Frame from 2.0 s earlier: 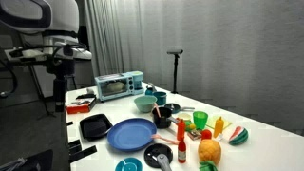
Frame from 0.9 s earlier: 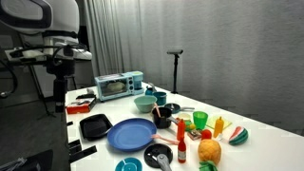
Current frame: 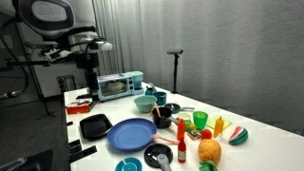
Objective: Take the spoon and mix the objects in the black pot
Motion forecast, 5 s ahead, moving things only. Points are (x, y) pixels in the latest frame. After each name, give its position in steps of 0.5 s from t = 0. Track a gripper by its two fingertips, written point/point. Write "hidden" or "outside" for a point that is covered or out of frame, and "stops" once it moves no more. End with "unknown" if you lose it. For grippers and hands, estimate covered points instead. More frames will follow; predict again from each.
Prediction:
gripper: (96, 100)/(93, 94) (124, 95)/(118, 90) (128, 96)/(123, 90) (128, 96)/(123, 90) (130, 99)/(125, 93) (147, 100)/(140, 95) (158, 99)/(150, 96) (160, 101)/(154, 100) (161, 105)/(155, 104) (163, 106)/(157, 106) (164, 107)/(160, 107)

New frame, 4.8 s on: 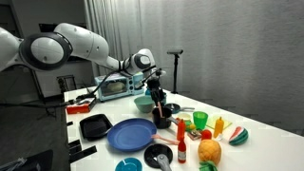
gripper: (163, 106)/(158, 106) (162, 106)/(161, 106) (164, 106)/(163, 106) (167, 103)/(162, 103) (166, 101)/(160, 101) (167, 103)/(162, 103) (168, 105)/(163, 105) (170, 106)/(165, 106) (169, 107)/(166, 107) stops

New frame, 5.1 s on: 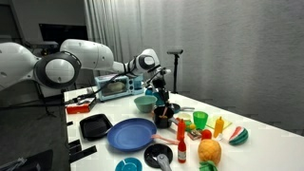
pink spoon: (164, 113) (165, 113) (165, 113) (165, 113) (167, 113) (169, 113) (165, 110) (163, 107) (167, 107) (165, 110) (164, 107)
gripper: (168, 106)/(168, 106) (171, 102)/(168, 102) (172, 101)/(167, 101) (174, 104)/(169, 104) (175, 107)/(172, 107) (174, 108)/(173, 108) (169, 105)/(168, 104) (168, 98)/(167, 97) (174, 98)/(172, 98) (172, 103)/(170, 103) (167, 97)/(166, 97)

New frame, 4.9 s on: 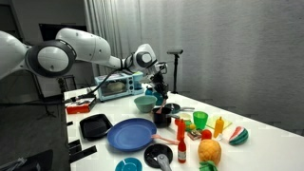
pink spoon: (162, 106) (168, 108) (171, 109) (166, 110) (162, 107) (160, 107) (160, 108) (160, 109) (164, 107) (169, 108) (168, 112)
gripper: (167, 99)/(166, 99) (172, 97)/(170, 97) (178, 100)/(176, 99) (170, 102)/(168, 102) (164, 98)/(163, 98) (169, 96)/(168, 96) (173, 100)/(172, 100) (165, 100)/(163, 100) (168, 95)/(167, 95) (175, 97)/(173, 97) (172, 101)/(171, 101)

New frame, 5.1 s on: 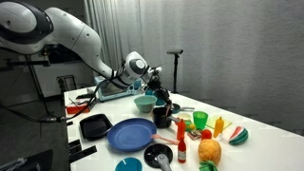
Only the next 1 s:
pink spoon: (167, 113) (160, 112) (160, 112)
gripper: (170, 103)/(169, 103) (161, 103)/(160, 103) (158, 103)/(157, 103)

